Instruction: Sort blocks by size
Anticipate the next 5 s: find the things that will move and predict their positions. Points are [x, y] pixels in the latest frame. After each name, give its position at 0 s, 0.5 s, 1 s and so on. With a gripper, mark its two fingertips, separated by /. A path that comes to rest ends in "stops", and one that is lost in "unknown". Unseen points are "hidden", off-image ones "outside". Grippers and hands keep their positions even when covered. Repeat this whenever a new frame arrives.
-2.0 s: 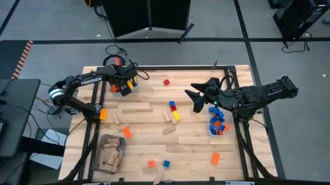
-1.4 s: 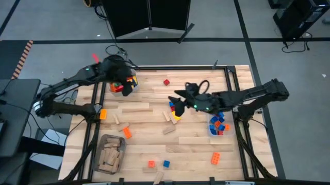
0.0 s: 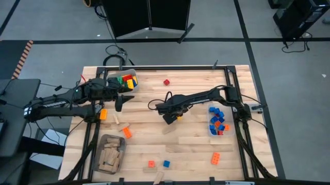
yellow toy brick: [177, 116] hidden hidden hidden hidden [180, 100] [170, 89] [169, 85] [168, 82] [168, 82] [160, 81]
robot's left gripper: [133, 90]/[135, 97] [133, 91]/[135, 97] [133, 91]/[135, 97] [133, 91]/[135, 97] [134, 88]/[135, 94] [138, 81]/[140, 87] [151, 81]/[152, 85] [160, 79]/[162, 82] [168, 78]/[170, 81] [170, 77]/[171, 79] [166, 74]/[167, 75]
robot's right gripper: [176, 116]/[181, 112] [177, 115]/[182, 112] [178, 119]/[184, 114] [176, 120]/[181, 115] [178, 117]/[181, 113] [182, 107]/[185, 103] [170, 96]/[174, 91] [167, 88]/[171, 84] [168, 88]/[171, 83] [168, 88]/[173, 83] [175, 96]/[182, 89]

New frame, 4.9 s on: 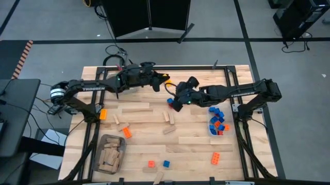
yellow toy brick: [168, 81] [130, 84] [129, 84] [127, 82] [125, 81] stops
robot's left gripper: [169, 75]/[170, 77] [136, 70]/[139, 72] [130, 72]/[133, 74] [130, 76]/[133, 77] [129, 75]/[134, 78] [128, 76]/[133, 79] [128, 76]/[133, 79] [128, 76]/[133, 79] [128, 76]/[133, 79] [128, 76]/[133, 79] [129, 74]/[135, 76]
robot's right gripper: [172, 92]/[178, 86] [179, 103]/[186, 96] [173, 103]/[180, 96] [171, 102]/[178, 95] [172, 111]/[177, 103] [184, 112]/[187, 104] [188, 113]/[191, 106] stops

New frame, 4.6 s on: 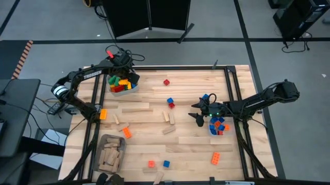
robot's left gripper: [128, 76]/[133, 79] [130, 73]/[135, 76] [138, 67]/[143, 70] [135, 79]/[141, 82] [120, 100]/[126, 101] [112, 108]/[118, 110] [112, 119]/[119, 119] [114, 121]/[120, 120] [117, 120]/[119, 120] [124, 116]/[125, 117] [113, 148]/[115, 149]

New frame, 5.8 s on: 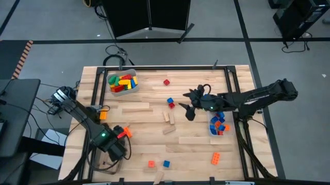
small red brick: [172, 105] [172, 105] hidden hidden hidden hidden hidden hidden hidden [218, 117] [219, 118]
robot's left gripper: [109, 141]/[113, 147] [135, 129]/[135, 136] [136, 127]/[135, 133] [128, 114]/[128, 120] [128, 108]/[128, 114] [129, 105]/[130, 111] [133, 98]/[134, 104] [139, 99]/[141, 105] [144, 101]/[145, 106] stops
robot's right gripper: [179, 104]/[183, 95] [172, 109]/[178, 102] [172, 116]/[179, 112] [168, 106]/[175, 102] [167, 109]/[174, 104] [170, 106]/[174, 104] [181, 104]/[186, 101] [202, 111]/[207, 108] [216, 124]/[221, 122] [217, 125]/[226, 124] [216, 127]/[226, 125]

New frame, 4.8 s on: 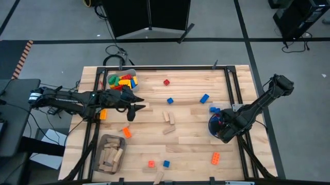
robot's left gripper: [144, 101]/[146, 106] [137, 98]/[139, 104] [132, 106]/[135, 112] [133, 110]/[137, 120] [123, 115]/[124, 127] [127, 112]/[125, 124] [124, 113]/[128, 124] [125, 116]/[130, 126] [123, 121]/[128, 130] [126, 124]/[127, 127] [130, 119]/[132, 122]
robot's right gripper: [216, 126]/[228, 125] [216, 126]/[225, 125] [214, 124]/[224, 123] [214, 124]/[224, 122] [214, 124]/[223, 122] [213, 123]/[222, 121] [214, 123]/[222, 121] [213, 122]/[222, 120] [213, 123]/[221, 121] [212, 124]/[220, 121] [211, 124]/[218, 121]

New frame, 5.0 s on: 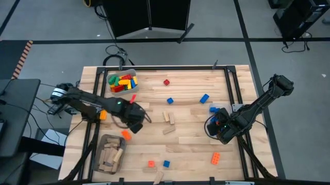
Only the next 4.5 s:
robot's left gripper: [130, 119]/[132, 122] [118, 138]/[121, 140] [114, 139]/[120, 142] [121, 129]/[127, 135] [132, 115]/[135, 122] [133, 108]/[135, 115] [134, 106]/[135, 114] [135, 106]/[136, 114] [137, 107]/[138, 114] [140, 107]/[142, 114]
robot's right gripper: [211, 124]/[218, 121] [210, 124]/[216, 120] [207, 126]/[213, 121] [209, 127]/[214, 123] [212, 143]/[220, 142] [214, 160]/[221, 159] [210, 163]/[216, 162] [213, 163]/[214, 162] [213, 164]/[216, 159] [215, 161]/[210, 150]

